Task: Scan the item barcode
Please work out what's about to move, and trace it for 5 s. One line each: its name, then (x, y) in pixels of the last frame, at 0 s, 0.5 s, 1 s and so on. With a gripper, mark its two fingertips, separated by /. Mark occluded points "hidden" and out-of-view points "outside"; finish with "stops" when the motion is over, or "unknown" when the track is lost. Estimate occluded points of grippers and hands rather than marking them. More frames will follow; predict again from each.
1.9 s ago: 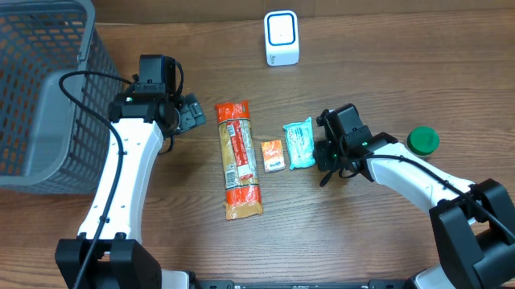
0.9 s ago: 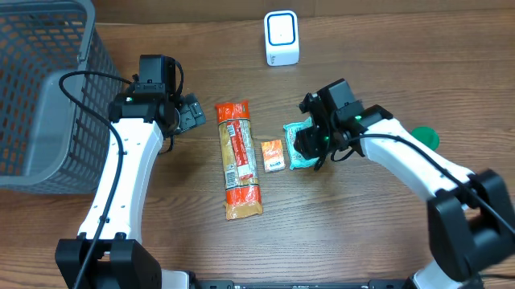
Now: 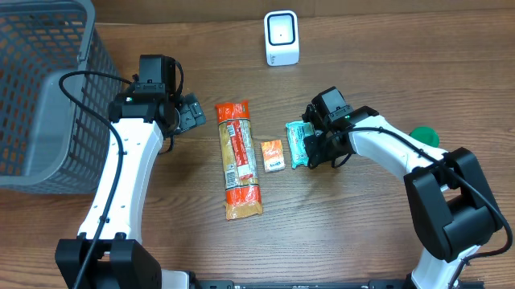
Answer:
teal wipes packet: (301, 144) (329, 125) (326, 129) hidden hidden hidden (323, 144) stops
robot's right gripper: (313, 155)/(313, 155) (341, 137)/(341, 137) (337, 140)/(337, 140) (321, 160)/(339, 153) (335, 154)/(347, 152) (310, 161)/(322, 156) (314, 159)/(325, 155) (314, 159)/(326, 155) (314, 158)/(325, 155) (312, 156)/(328, 151) (315, 149)/(331, 142)

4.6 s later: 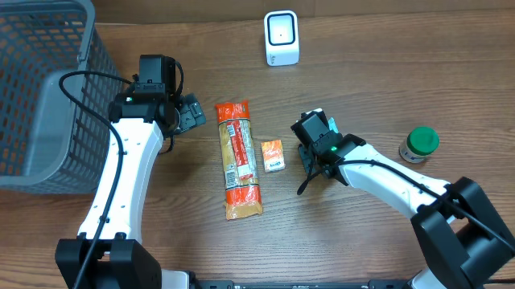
teal wipes packet: (323, 142) (323, 142) (323, 142) (322, 143) (310, 153) (293, 165) (293, 165) hidden hidden (311, 148) (316, 150)
robot's right gripper: (311, 153)/(327, 147) (316, 151)/(331, 145) (317, 152)/(327, 148) (325, 151)/(325, 151) (313, 143)/(313, 143) (317, 150)/(327, 148) (280, 175)/(299, 164) (287, 177)/(295, 172) (296, 163)/(297, 163) (313, 154)/(314, 154) (321, 155)/(325, 155)

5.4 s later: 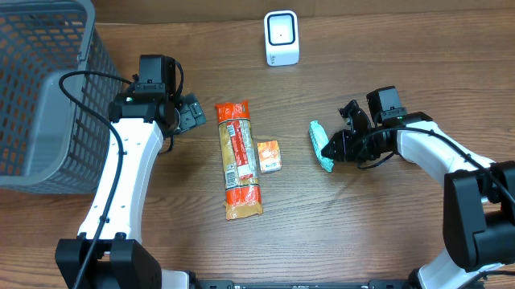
teal wipes packet: (321, 146) (330, 144) (331, 147) (326, 150) (319, 156) (319, 157) (319, 156) (321, 153) (324, 151) (327, 137) (320, 135)
robot's right gripper: (325, 153)/(333, 154) (339, 150)/(357, 152) (349, 154)/(357, 155) (333, 167)/(341, 167) (299, 191)/(314, 184) (318, 149)/(343, 145) (329, 151)/(355, 148) (339, 152)/(343, 151) (342, 153)/(343, 153) (346, 131)/(347, 131) (338, 139)/(339, 139)

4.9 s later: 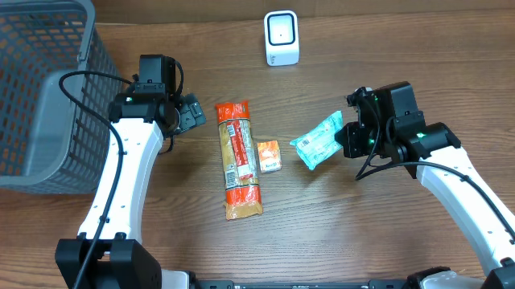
teal wipes packet: (320, 140) (317, 113) (295, 69) hidden (282, 6) (282, 11) (282, 15) (275, 22) (278, 27) (286, 30) (315, 49)
robot's right gripper: (338, 137)/(339, 137) (338, 110)/(339, 110) (309, 57)/(309, 57) (292, 11)/(292, 11) (286, 1)/(286, 1) (284, 7)/(285, 7) (286, 19)/(286, 18) (274, 29)/(274, 29) (277, 44)/(277, 44) (277, 33)/(277, 33) (323, 59)/(323, 59)

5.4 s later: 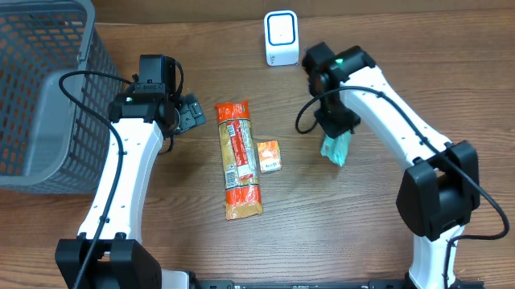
teal wipes packet: (337, 144) (344, 158) (344, 158) (355, 165) (377, 175) stops
small orange tissue pack: (269, 157) (269, 157) (269, 157) (269, 157) (269, 157) (269, 157) (269, 157) (269, 157) (268, 157) (275, 159) (314, 134)
robot's right gripper: (343, 127)/(343, 127) (341, 138)/(368, 128) (314, 134)/(331, 134) (323, 156)/(340, 156) (351, 165)/(370, 165) (310, 158)/(328, 157) (269, 157)/(285, 153) (275, 155)/(287, 153) (275, 160)/(280, 160) (283, 162)/(283, 162) (324, 141)/(324, 141)

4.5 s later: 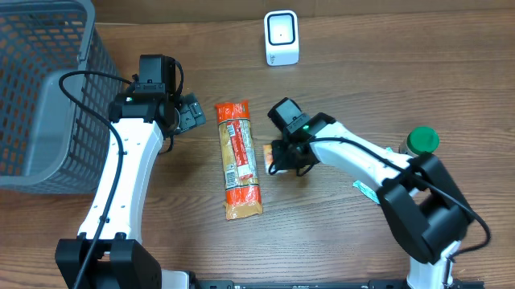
small orange tissue pack: (275, 159) (314, 134) (339, 119) (344, 123) (348, 132) (350, 137) (349, 141) hidden hidden (351, 150) (351, 150)
robot's right gripper: (283, 162)/(283, 162) (324, 141)/(324, 141) (347, 130)/(347, 130) (351, 135)/(351, 135) (355, 143)/(355, 143) (358, 148)/(358, 148) (352, 151)/(360, 149) (340, 150)/(366, 141) (337, 150)/(371, 146) (330, 144)/(367, 139) (301, 141)/(337, 136)

